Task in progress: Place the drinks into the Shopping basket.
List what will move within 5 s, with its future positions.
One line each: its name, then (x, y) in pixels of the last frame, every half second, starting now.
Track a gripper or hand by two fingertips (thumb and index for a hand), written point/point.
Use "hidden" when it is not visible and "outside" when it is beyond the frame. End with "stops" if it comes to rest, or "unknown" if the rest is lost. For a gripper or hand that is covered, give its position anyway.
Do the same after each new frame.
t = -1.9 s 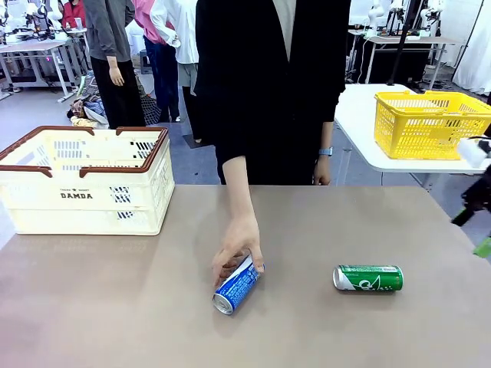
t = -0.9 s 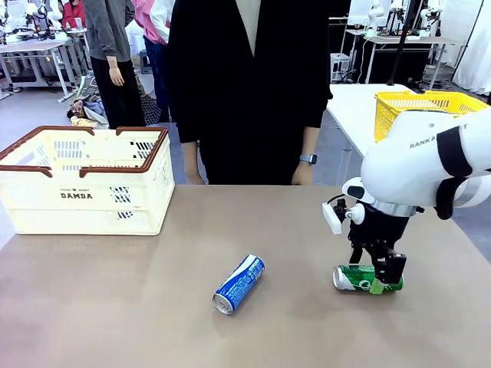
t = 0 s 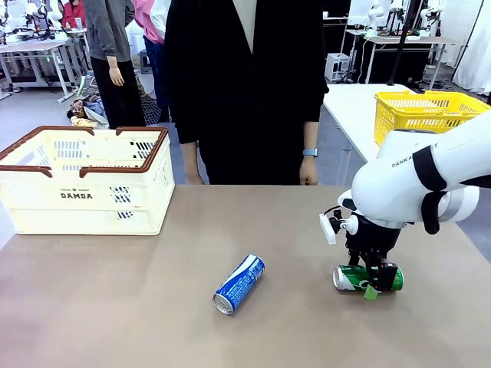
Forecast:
green and white soda can: (368, 278) (369, 277) (359, 267) (348, 257) (338, 248) (272, 216) (222, 208) (210, 227) (216, 235) (216, 241) (216, 241)
hand on the left: (206, 192)/(199, 200) (216, 190)/(210, 199) (222, 190)/(216, 199) (228, 189)/(222, 198) (234, 189)/(228, 198) outside outside outside outside outside outside
hand on the right: (302, 183)/(307, 186) (302, 184)/(308, 189) outside outside outside outside (312, 184)/(318, 189) (313, 183)/(318, 189) (314, 183)/(319, 190) (315, 184)/(321, 190) (318, 180)/(323, 186)
robot's right gripper: (353, 270)/(369, 297) (355, 279)/(365, 296) (354, 280)/(359, 295) (323, 248)/(318, 260) (330, 257)/(325, 269) (274, 210)/(275, 224) (209, 209)/(211, 222) (203, 233)/(206, 245) (211, 240)/(213, 252) (211, 233)/(213, 253) (211, 220)/(212, 244)

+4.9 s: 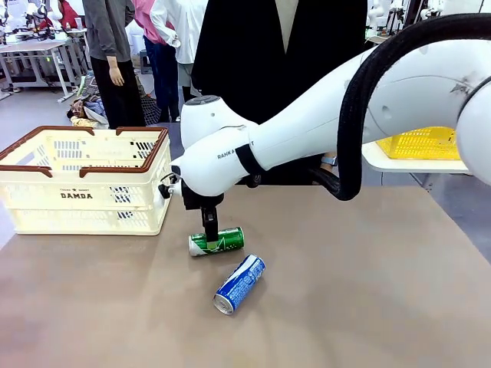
green and white soda can: hidden hidden hidden hidden hidden hidden hidden hidden (390, 102) (300, 150) (301, 170)
hand on the left: outside outside outside (245, 191)/(240, 200) (248, 190)/(242, 199) (245, 189)/(239, 198) (242, 187)/(235, 197) (244, 187)/(239, 195) (265, 170)/(263, 182) (288, 145)/(294, 164) (299, 157)/(309, 177)
hand on the right: (314, 184)/(320, 190) (335, 163)/(337, 168) (357, 142)/(354, 146) (400, 122)/(401, 123) (445, 116)/(457, 114) (441, 122)/(453, 121) (440, 123)/(454, 120) (444, 88)/(453, 95) (388, 93)/(393, 106) (300, 149)/(305, 164) (311, 169)/(317, 185)
robot's left gripper: outside outside outside outside outside outside (160, 173)/(133, 192) (214, 195)/(178, 195) (217, 204)/(182, 204) (236, 198)/(200, 202) (220, 200)/(202, 188)
robot's right gripper: (210, 224)/(212, 248) (244, 190)/(240, 212) (385, 190)/(376, 191) (467, 224)/(464, 210) stops

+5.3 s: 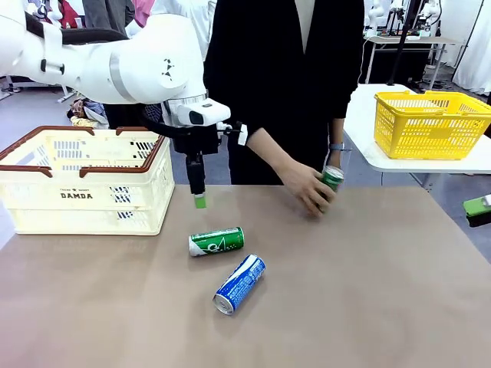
green and white soda can: (216, 241) (216, 241) (216, 241) (216, 241) (216, 241) (216, 241) (216, 241) (216, 241) (194, 188) (159, 98) (145, 83)
green and white soda can: (325, 189) (360, 212) (395, 235) (409, 245) stops
hand on the left: (323, 176)/(335, 196) (331, 183)/(340, 201) (339, 190)/(345, 206) (268, 182)/(267, 192) outside outside outside outside outside (232, 187)/(226, 196) (237, 186)/(231, 196)
hand on the right: (326, 179)/(331, 186) (324, 178)/(330, 186) (323, 178)/(328, 186) (314, 181)/(318, 186) (300, 184)/(305, 189) (297, 184)/(303, 190) (297, 185)/(302, 192) (294, 186)/(299, 194) (300, 186)/(306, 194) (314, 187)/(320, 195) (320, 188)/(326, 196)
robot's left gripper: (200, 207)/(202, 189) (198, 209)/(207, 191) (167, 225)/(190, 204) (166, 230)/(190, 209) (200, 233)/(207, 213) (209, 249)/(212, 228) (213, 256)/(216, 235) (214, 252)/(216, 239) (208, 242)/(209, 229) (164, 119)/(168, 107) (139, 94)/(142, 84)
robot's right gripper: (468, 222)/(464, 209) (468, 223)/(464, 209) (484, 212)/(480, 199) outside outside stops

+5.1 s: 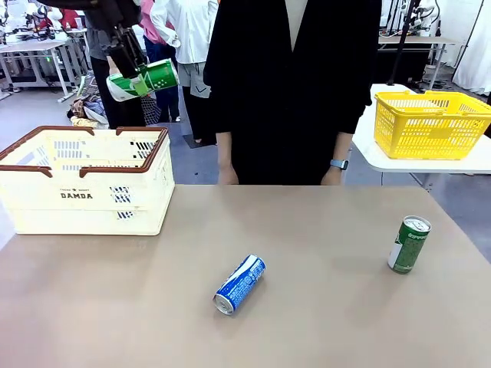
green and white soda can: (143, 80) (116, 97) (80, 119) (70, 151) hidden (85, 219) stops
hand on the left: (239, 186)/(232, 195) (237, 187)/(230, 196) (234, 187)/(228, 196) (234, 188)/(228, 197) (235, 188)/(229, 197) (235, 188)/(229, 197) (235, 188)/(229, 197) (238, 188)/(232, 197) (243, 189)/(237, 198) (249, 189)/(243, 198) (254, 189)/(248, 198)
hand on the right: (321, 188)/(327, 196) (321, 188)/(327, 197) (321, 188)/(327, 197) (320, 188)/(326, 197) (319, 188)/(325, 196) (318, 188)/(325, 196) (318, 188)/(325, 196) (321, 188)/(327, 196) (326, 187)/(332, 195) (331, 187)/(337, 195) (336, 187)/(342, 194)
robot's left gripper: (143, 93)/(147, 83) (134, 103)/(139, 94) (65, 126)/(72, 116) (67, 163)/(74, 154) (71, 189)/(79, 179) (70, 190)/(80, 178) (68, 174)/(78, 158) (57, 97)/(65, 88) (3, 50)/(25, 69) outside outside

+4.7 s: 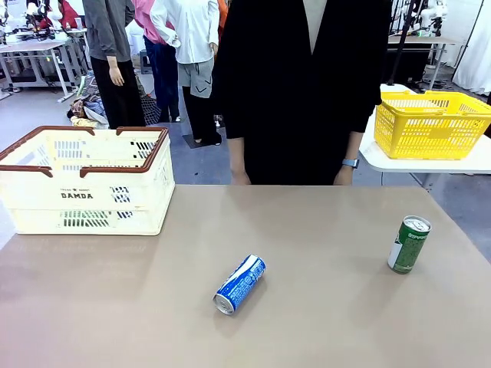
hand on the left: (251, 189)/(245, 199) (256, 189)/(250, 198) (257, 187)/(252, 196) (255, 185)/(250, 193) (251, 183)/(247, 190) (241, 182)/(236, 190) (232, 182)/(227, 190) (225, 182)/(219, 189) (221, 182)/(216, 186) stops
hand on the right: (333, 187)/(339, 195) (337, 187)/(343, 194) (337, 186)/(343, 193) (334, 184)/(340, 191) (329, 183)/(334, 189) (318, 182)/(323, 186) (309, 181)/(314, 184) (302, 181)/(306, 184) (297, 183)/(302, 186) stops

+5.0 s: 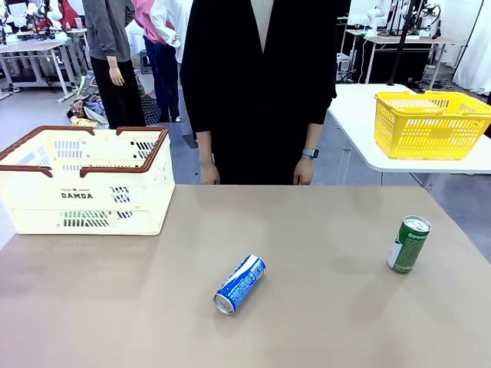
blue and white drink can: (239, 284) (239, 284) (239, 284) (239, 284) (239, 284) (239, 284) (239, 284) (239, 284) (239, 284) (240, 283) (223, 243)
hand on the right: (295, 183)/(300, 188) (295, 183)/(300, 188) (295, 183)/(300, 188) (292, 184)/(298, 189) (292, 184)/(298, 189) (293, 183)/(299, 188) (299, 166)/(295, 176) (313, 161)/(312, 170) (325, 181)/(330, 189) (333, 188)/(338, 196) (322, 190)/(328, 198)
robot's left gripper: outside (58, 157)/(74, 181) (171, 251)/(154, 257) (168, 250)/(152, 254) (264, 290)/(229, 272) (264, 270)/(230, 252) (259, 274)/(226, 255) (257, 290)/(227, 269) (257, 301)/(229, 280) (253, 294)/(237, 281) (249, 248)/(231, 237)

